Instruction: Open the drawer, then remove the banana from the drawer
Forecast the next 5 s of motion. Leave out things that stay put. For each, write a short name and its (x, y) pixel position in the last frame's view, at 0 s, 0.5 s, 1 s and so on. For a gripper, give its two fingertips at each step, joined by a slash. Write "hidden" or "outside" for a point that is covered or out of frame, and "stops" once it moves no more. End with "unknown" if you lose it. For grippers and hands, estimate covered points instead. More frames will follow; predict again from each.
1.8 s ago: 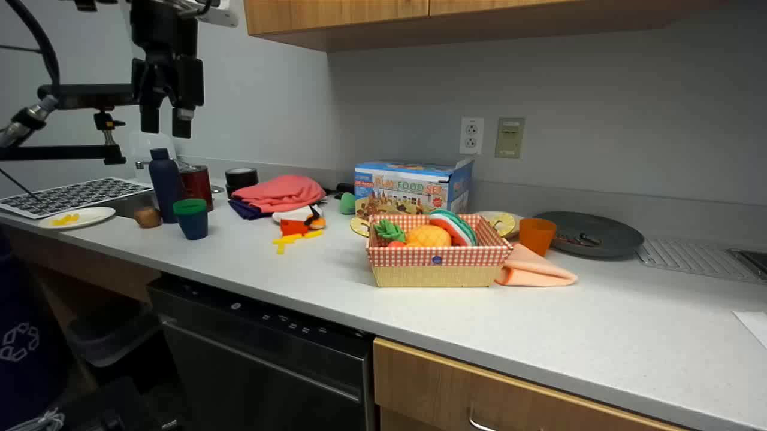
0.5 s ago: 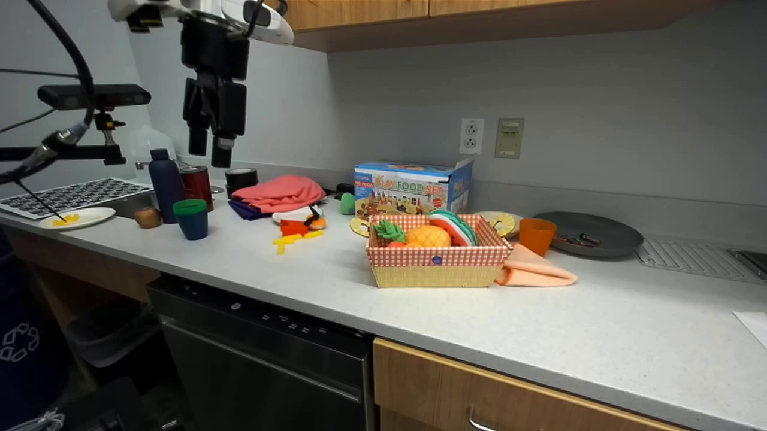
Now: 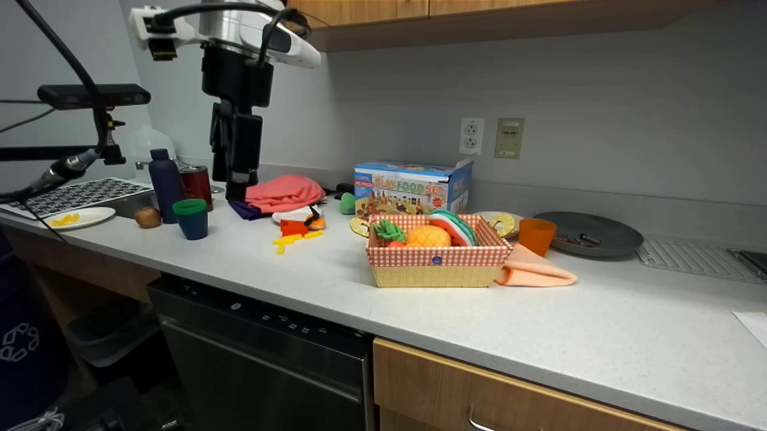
gripper: (237, 199)/(223, 182) (244, 205)/(233, 186) (304, 269)/(299, 237) (358, 344)/(357, 299) (411, 388)/(413, 332) (453, 377)/(456, 319) (449, 379)/(453, 321) outside/(459, 395) outside outside outside

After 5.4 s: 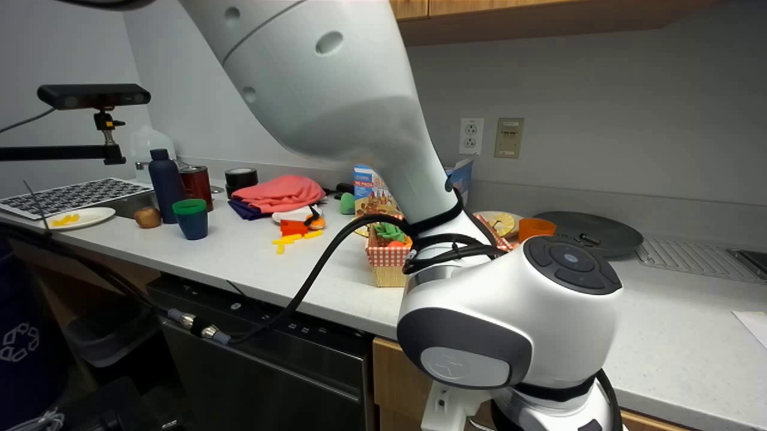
wooden drawer with white interior: (503, 405) (503, 405) (503, 405) (500, 406) (495, 409) (491, 412) (488, 414) (488, 414) hidden (489, 413) (488, 414)
gripper: outside outside outside outside outside outside outside outside outside outside/(505, 429) outside

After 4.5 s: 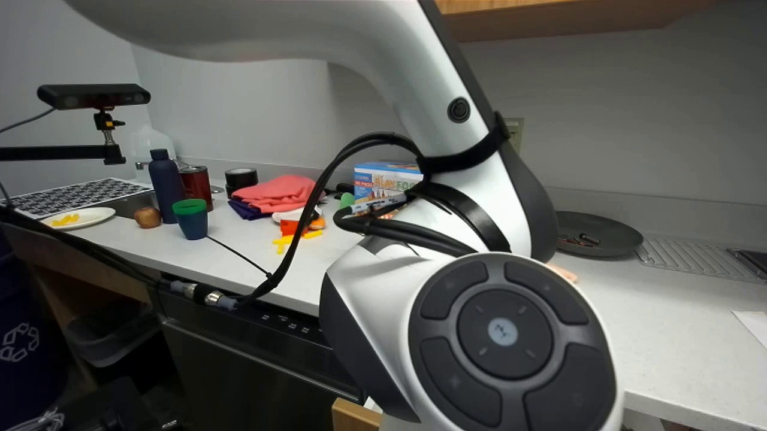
gripper: outside/(507, 430) outside outside outside outside outside outside/(485, 376) outside/(482, 379) outside/(464, 393) outside/(431, 423) outside

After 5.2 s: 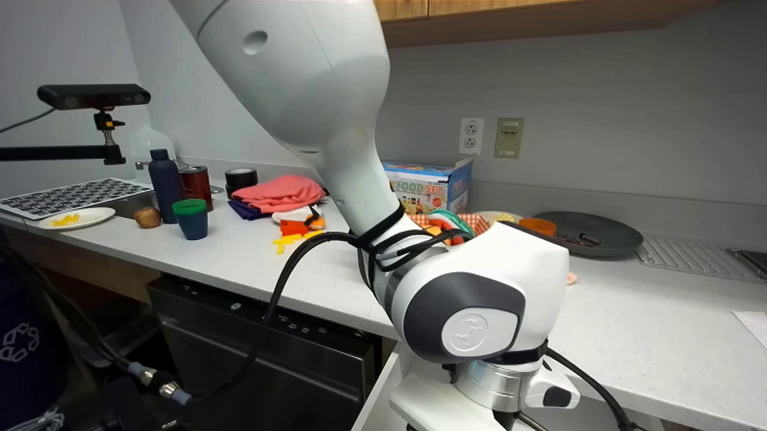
yellow plush banana: hidden hidden hidden hidden hidden (547, 353) (514, 196) (481, 209) (448, 222) (465, 237) (477, 242)
gripper: outside outside outside outside outside (570, 318)/(565, 318) (515, 161)/(512, 162) (482, 166)/(479, 167) (443, 205)/(437, 207) (466, 186)/(436, 194) (502, 204)/(452, 214)

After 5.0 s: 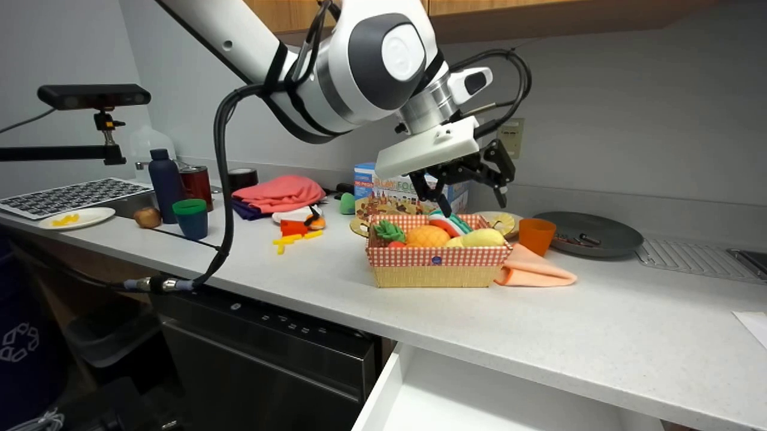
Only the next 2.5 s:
gripper: (502, 204)/(452, 214) (486, 262)/(432, 261) (454, 312)/(400, 299) (434, 340)/(381, 319) stops

